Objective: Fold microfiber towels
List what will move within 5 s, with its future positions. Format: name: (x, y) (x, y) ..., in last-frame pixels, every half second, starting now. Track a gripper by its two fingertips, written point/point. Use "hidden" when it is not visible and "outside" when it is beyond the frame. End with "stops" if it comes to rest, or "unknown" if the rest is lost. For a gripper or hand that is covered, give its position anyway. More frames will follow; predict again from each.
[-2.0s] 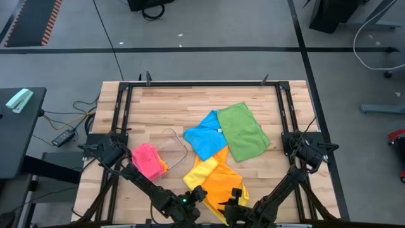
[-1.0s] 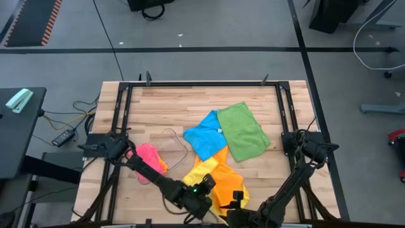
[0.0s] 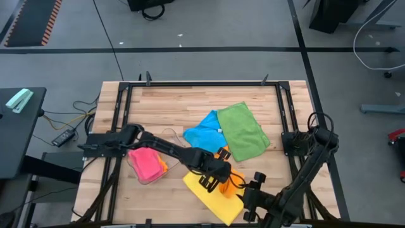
robot's right gripper: (237, 193)/(239, 184) (238, 194)/(240, 185) (226, 190)/(227, 181) (224, 188)/(225, 183) (230, 184)/(230, 184) (232, 182)/(232, 181) (233, 184)/(234, 183) (244, 181)/(246, 174) (230, 184)/(233, 176) stops

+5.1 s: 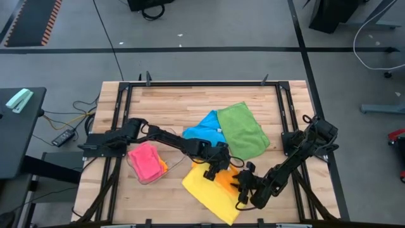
orange microfiber towel: (227, 177) (227, 177) (226, 177) (228, 176) (228, 177) (228, 176) (226, 174) (223, 170) stops
robot's left gripper: (225, 162)/(222, 167) (222, 162)/(220, 168) (223, 161)/(221, 167) (220, 176)/(215, 182) (223, 172)/(216, 178) (222, 170)/(219, 173) (218, 171)/(218, 172) (217, 169)/(217, 170) (216, 167)/(215, 169) (225, 168)/(221, 178) (228, 171)/(223, 180)
robot's right gripper: (232, 184)/(234, 178) (239, 186)/(240, 180) (230, 188)/(231, 180) (236, 179)/(237, 170) (233, 177)/(236, 169) (233, 181)/(235, 172) (224, 187)/(226, 177) (223, 183)/(226, 171) (226, 177)/(228, 172) (230, 174)/(230, 173) (230, 177)/(230, 176)

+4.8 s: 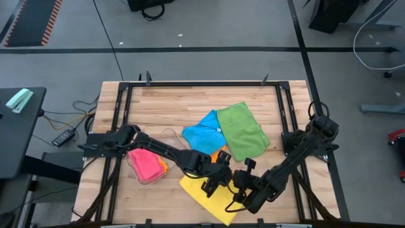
orange microfiber towel: (223, 168) (216, 168) (196, 165) (173, 161) (150, 160) (131, 167) (127, 170) (134, 167) (141, 165) (145, 163) (145, 163)
robot's left gripper: (229, 170)/(223, 180) (224, 174)/(221, 179) (211, 173)/(211, 173) (180, 163)/(179, 163) (155, 158)/(155, 159) (126, 174)/(126, 175) (118, 182)/(118, 183) (131, 172)/(131, 172) (143, 163)/(143, 164) (152, 157)/(149, 163) (151, 155)/(146, 165)

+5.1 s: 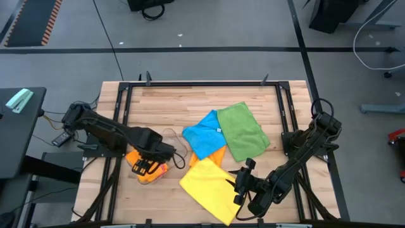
robot's left gripper: (152, 154)/(147, 164) (183, 152)/(182, 162) (207, 154)/(207, 161) (206, 157)/(205, 164) (211, 153)/(211, 159) (210, 147)/(210, 149) (209, 135)/(209, 136) (204, 135)/(203, 136) (203, 141)/(203, 141) (203, 138)/(203, 139) (205, 137)/(205, 137)
robot's right gripper: (226, 179)/(229, 172) (226, 177)/(228, 170) (221, 168)/(224, 159) (218, 164)/(221, 156) (220, 160)/(223, 153) (237, 137)/(238, 135) (236, 126)/(237, 124) (231, 127)/(231, 125) (228, 124)/(228, 122) (235, 126)/(236, 121) (252, 142)/(254, 136)

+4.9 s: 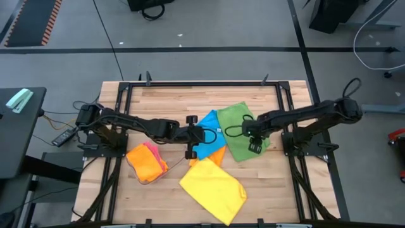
green microfiber towel: (243, 132) (243, 132) (246, 125) (248, 119) (246, 119) (245, 119) (243, 120) (243, 120) (243, 122) (246, 126) (247, 127)
robot's left gripper: (204, 137)/(204, 138) (206, 133)/(206, 134) (208, 129)/(207, 130) stops
robot's right gripper: (252, 141)/(254, 135) (244, 135)/(247, 130) (241, 121)/(243, 116) (249, 108)/(251, 106) (250, 108)/(252, 105) (246, 134)/(247, 131) (233, 132)/(234, 128) (250, 143)/(250, 137) (255, 142)/(257, 136) (251, 157)/(252, 152) (242, 156)/(242, 150)

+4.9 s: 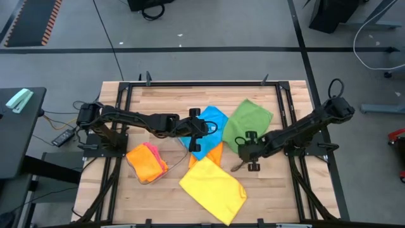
robot's right gripper: (244, 155)/(244, 150) (242, 157)/(242, 151) (242, 155)/(241, 153) (242, 152)/(241, 151) (250, 153)/(250, 152) (249, 157)/(248, 155) (245, 159)/(243, 153) (245, 154)/(244, 152) (245, 151)/(245, 151) (255, 154)/(255, 154) (260, 160)/(260, 160)

